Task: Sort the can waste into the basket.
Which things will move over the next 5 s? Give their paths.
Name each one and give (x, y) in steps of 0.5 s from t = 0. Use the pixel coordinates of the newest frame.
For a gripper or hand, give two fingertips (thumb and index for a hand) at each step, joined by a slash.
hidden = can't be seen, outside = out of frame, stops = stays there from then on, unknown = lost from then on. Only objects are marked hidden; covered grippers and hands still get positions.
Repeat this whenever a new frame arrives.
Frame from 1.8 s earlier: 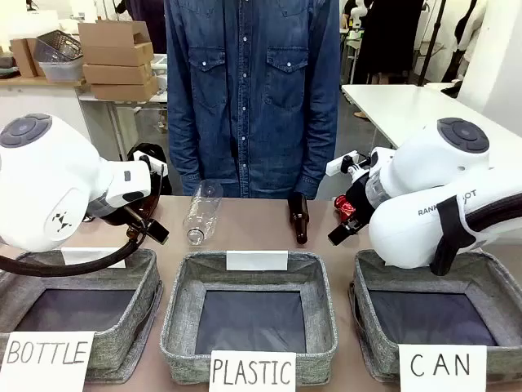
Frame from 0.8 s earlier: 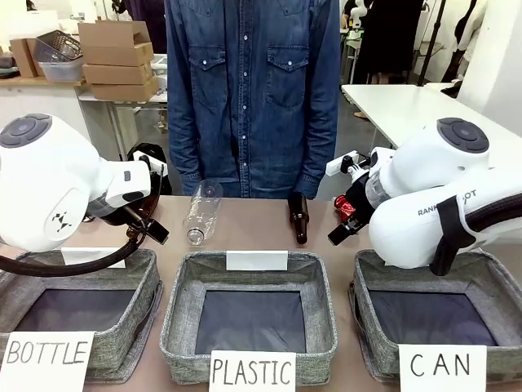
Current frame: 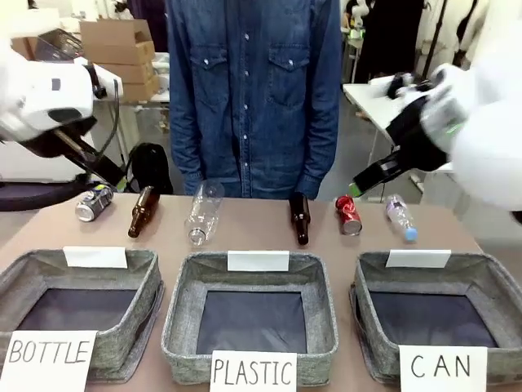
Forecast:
brown glass bottle: (143, 211) (143, 211) (143, 211) (143, 211) (143, 211) (143, 211) (170, 167) (205, 113) (184, 129) (103, 244) (74, 305)
hand on the left: outside outside outside outside (207, 145)/(210, 161) (166, 198)/(154, 204) (174, 168)/(175, 169) (197, 114)/(218, 112) (181, 129)/(191, 132) (119, 236)/(103, 253) (120, 257)/(118, 274)
robot's left gripper: (117, 184)/(82, 160) (107, 171)/(72, 143) (39, 146)/(37, 153) outside/(10, 140) outside/(0, 144) outside/(1, 146) (10, 117)/(12, 147) outside outside outside outside
robot's right gripper: (388, 172)/(354, 186) (411, 154)/(373, 169) (454, 164)/(440, 137) (506, 148)/outside (497, 158)/(510, 106) stops

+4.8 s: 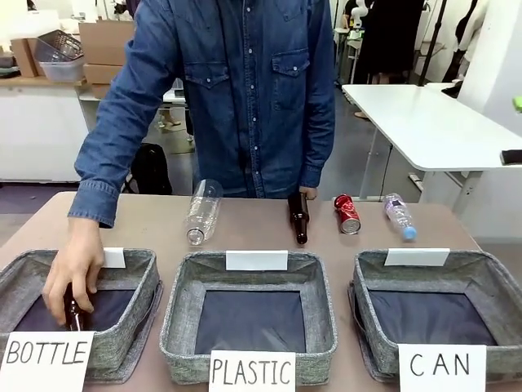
small plastic bottle with blue cap: (399, 216) (399, 216) (399, 216) (399, 216) (399, 215) (400, 211) (402, 207) (358, 162) (285, 89) (263, 105) (240, 298)
hand on the left: (93, 291)/(90, 310) (161, 206)/(160, 220) (197, 171)/(196, 180) (190, 194)/(186, 203) (189, 194)/(186, 203) outside outside outside outside outside (193, 193)/(191, 203)
hand on the right: (301, 196)/(308, 201) outside outside (282, 197)/(288, 202) (297, 198)/(306, 202) (334, 201)/(351, 203) (370, 205)/(396, 203) (352, 164)/(360, 161) (297, 93)/(271, 92) (275, 97)/(246, 118) (250, 275)/(228, 289)
robot's left gripper: outside outside outside (62, 104)/(44, 133) (76, 151)/(45, 148) (74, 165)/(43, 159) (92, 187)/(64, 182) (99, 207)/(74, 202) (100, 212)/(85, 208) (101, 210)/(88, 207) (101, 210)/(91, 207)

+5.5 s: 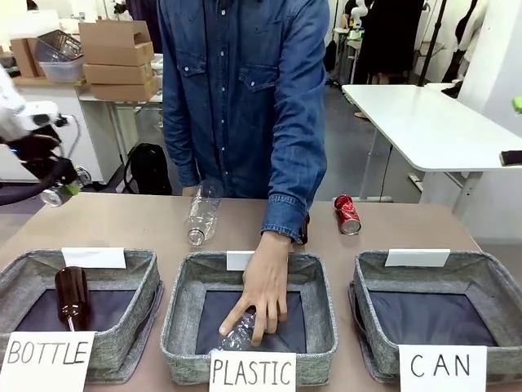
black soda can: (65, 186) (25, 241) (26, 241) (115, 215) (263, 172) (417, 244) (417, 270) (423, 286) (431, 324) (458, 331) (458, 331)
brown glass bottle: (299, 216) (299, 216) (299, 216) (299, 216) (299, 216) (299, 216) (299, 216) (289, 189) (269, 124) (265, 89) (257, 83)
hand on the left: (195, 192)/(192, 202) (194, 193)/(190, 203) (188, 194)/(184, 204) outside outside outside outside outside outside outside (244, 68)/(254, 99)
hand on the right: (247, 309)/(222, 332) (240, 279)/(228, 308) (267, 213)/(267, 225) (281, 189)/(287, 194) (288, 194)/(294, 198) (299, 196)/(305, 201) (290, 209)/(305, 215) (281, 176)/(291, 189) (275, 108)/(259, 124) (278, 84)/(248, 90) (272, 79)/(246, 90)
robot's left gripper: (74, 194)/(64, 192) (33, 248)/(33, 240) (34, 248)/(34, 241) (76, 219)/(75, 211) (272, 193)/(272, 176) (417, 256)/(417, 238) (422, 295)/(421, 277) (434, 285)/(430, 263) (435, 293)/(429, 261) (438, 294)/(430, 255) (436, 299)/(431, 258)
robot's right gripper: (501, 158)/(514, 105) (501, 157)/(514, 105) (501, 157)/(514, 105) (501, 157)/(514, 105) outside outside outside stops

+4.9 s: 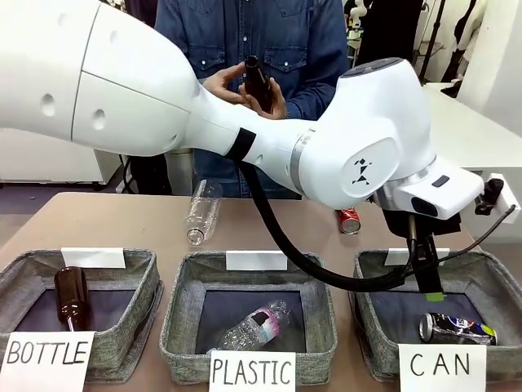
large clear plastic bottle: (203, 212) (203, 212) (203, 212) (203, 212) (203, 212) (203, 212) (203, 212) (203, 212) (203, 212) (203, 212) (208, 194)
brown glass bottle: (257, 83) (252, 75) (203, 89) (97, 257) (112, 300) stops
hand on the left: (243, 66)/(249, 100) (243, 70)/(265, 92) (200, 94)/(219, 107) (118, 256)/(87, 262) (136, 250)/(110, 266) (163, 185)/(153, 196) (192, 192)/(187, 202) (194, 191)/(189, 201) (198, 184)/(194, 194) (211, 166)/(202, 175) (222, 184)/(204, 193)
hand on the right: (272, 79)/(244, 88) (277, 101)/(262, 117) (292, 196)/(301, 201) (299, 196)/(306, 199) (297, 196)/(304, 199) (292, 197)/(299, 202) (287, 196)/(294, 202) (288, 196)/(295, 201) (293, 197)/(300, 202) (299, 197)/(306, 203) (300, 197)/(307, 203)
robot's left gripper: (439, 298)/(433, 257) (448, 293)/(444, 251) (454, 290)/(450, 248) (464, 287)/(460, 243) (462, 279)/(457, 236) (395, 243)/(394, 205) (245, 165)/(246, 139) (105, 109)/(108, 121) (5, 94)/(38, 133) (11, 88)/(41, 126) (9, 89)/(39, 127)
robot's right gripper: outside outside outside outside outside outside outside outside (375, 115)/(377, 44) stops

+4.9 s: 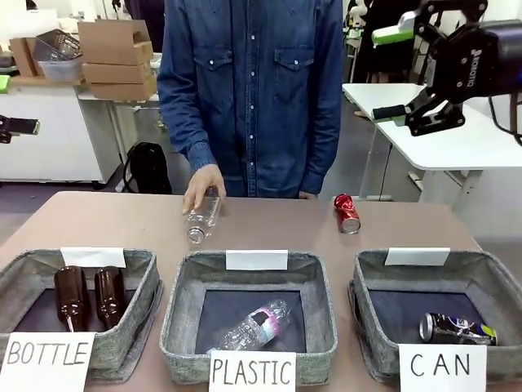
large clear plastic bottle: (203, 212) (229, 121) (238, 101) (225, 187) (211, 273) (216, 299) (226, 309) (230, 314) stops
red soda can: (347, 214) (347, 214) (347, 214) (347, 214) (347, 214) (347, 214) (347, 214) (347, 214) (347, 215) (348, 215) (353, 205)
small plastic bottle with blue cap: (252, 328) (252, 328) (252, 328) (252, 328) (252, 328) (259, 329) (267, 330) stops
hand on the left: (223, 201)/(196, 208) (218, 115)/(235, 131) (216, 96)/(246, 118) (219, 178)/(218, 204) (223, 260)/(190, 289) (218, 235)/(188, 256) (211, 183)/(192, 193) (202, 172)/(190, 178) (191, 189)/(185, 197) (189, 195)/(186, 204) (202, 195)/(198, 205)
hand on the right: (300, 197)/(308, 203) (299, 197)/(306, 203) (299, 198)/(306, 203) (301, 197)/(308, 202) (302, 197)/(309, 200) (301, 197)/(308, 202) (300, 198)/(307, 203) (294, 198)/(301, 203) (286, 197)/(292, 201) (285, 197)/(292, 201) (297, 198)/(304, 203)
robot's right gripper: (373, 115)/(374, 43) (373, 115)/(374, 43) (431, 141)/(399, 105) (497, 142)/(449, 120) (463, 147)/(422, 133) (383, 182)/(350, 176) (356, 207)/(327, 202) (363, 216)/(334, 211) (349, 219)/(342, 218) (354, 220)/(339, 218) (355, 218)/(340, 216)

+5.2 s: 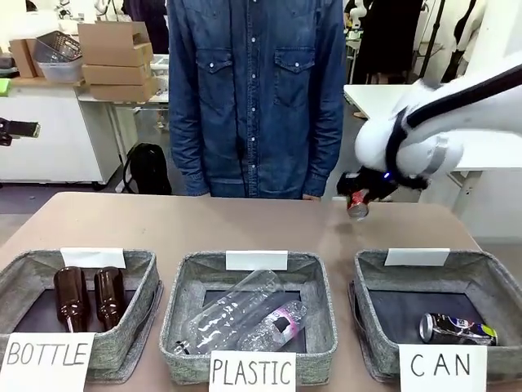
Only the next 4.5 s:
black soda can: (458, 331) (458, 331) (458, 331) (458, 331) (458, 331) (456, 328) (451, 315) (447, 306) stops
red soda can: (356, 198) (417, 204) (479, 209) (516, 222) (516, 240) (501, 259) (448, 335) (436, 328) stops
hand on the right: (304, 199)/(311, 205) (299, 200)/(306, 205) (294, 200)/(301, 206) stops
robot's right gripper: (360, 208)/(345, 205) (444, 186)/(426, 182) outside outside outside outside outside/(520, 233) outside/(487, 196) (454, 134)/(457, 79) (440, 93)/(466, 32)

